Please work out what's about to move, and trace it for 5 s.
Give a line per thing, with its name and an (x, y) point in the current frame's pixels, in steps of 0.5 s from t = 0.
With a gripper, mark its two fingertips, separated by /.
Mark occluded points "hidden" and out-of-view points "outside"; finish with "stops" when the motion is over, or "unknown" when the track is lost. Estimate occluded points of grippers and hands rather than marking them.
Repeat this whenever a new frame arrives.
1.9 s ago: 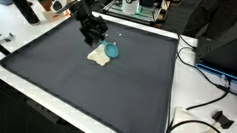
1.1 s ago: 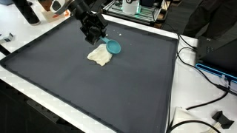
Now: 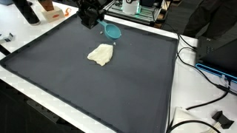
teal measuring scoop: (111, 31) (113, 18) (112, 7) (108, 4) (106, 3) (106, 13) (105, 25) (105, 37) (105, 44) stops
gripper: (99, 27)/(105, 23) (102, 14)/(107, 9) (101, 0)/outside outside outside outside (95, 17)/(100, 15) (94, 33)/(99, 32) (95, 40)/(99, 39) stops

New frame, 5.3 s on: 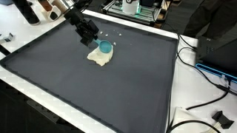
teal measuring scoop: (104, 46) (103, 47) (103, 46) (103, 46) (103, 46) (102, 46) (101, 40) (98, 31) (94, 18) (92, 13) (86, 17)
gripper: (94, 42)/(98, 41) (94, 43)/(98, 42) (93, 41)/(97, 41) (93, 41)/(97, 40) (93, 41)/(98, 40) (94, 41)/(98, 40) (94, 36)/(98, 36) (89, 23)/(93, 23) (85, 6)/(90, 9) outside/(89, 3) (82, 1)/(84, 10)

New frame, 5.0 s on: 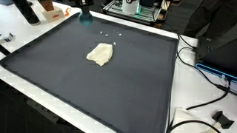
teal measuring scoop: (86, 17) (83, 24) (80, 31) (81, 36) (83, 38) (85, 40) (85, 43) (86, 47) (86, 50) (88, 49) (92, 47)
gripper: (82, 1)/(84, 10) (79, 11)/(80, 20) (80, 21)/(81, 29) (82, 27)/(83, 35) (84, 29)/(85, 37) (86, 31)/(87, 39) (86, 34)/(88, 42) (85, 37)/(88, 45) (83, 40)/(87, 48) (81, 40)/(87, 48) (81, 37)/(88, 44)

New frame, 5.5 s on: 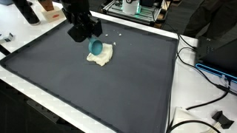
teal measuring scoop: (95, 46) (99, 42) (105, 36) (113, 28) (113, 31) (110, 39) (106, 47) (101, 52) (98, 53) (97, 52) (98, 49)
gripper: (84, 34)/(92, 38) (84, 33)/(91, 34) (90, 32)/(96, 28) (99, 27)/(103, 22) (102, 32)/(103, 26) (101, 38)/(102, 34) (96, 45)/(98, 42) (92, 49)/(94, 46) (90, 50)/(92, 47) (90, 48)/(92, 45) (91, 44)/(92, 42)

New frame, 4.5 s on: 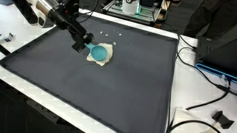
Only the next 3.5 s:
teal measuring scoop: (97, 52) (98, 49) (97, 46) (95, 42) (93, 36) (91, 29) (88, 22) (86, 17)
gripper: (90, 47)/(92, 45) (91, 44)/(92, 42) (90, 41)/(92, 40) (88, 34)/(90, 34) (85, 26)/(89, 27) (82, 17)/(87, 19) (80, 7)/(85, 10) outside/(84, 3)

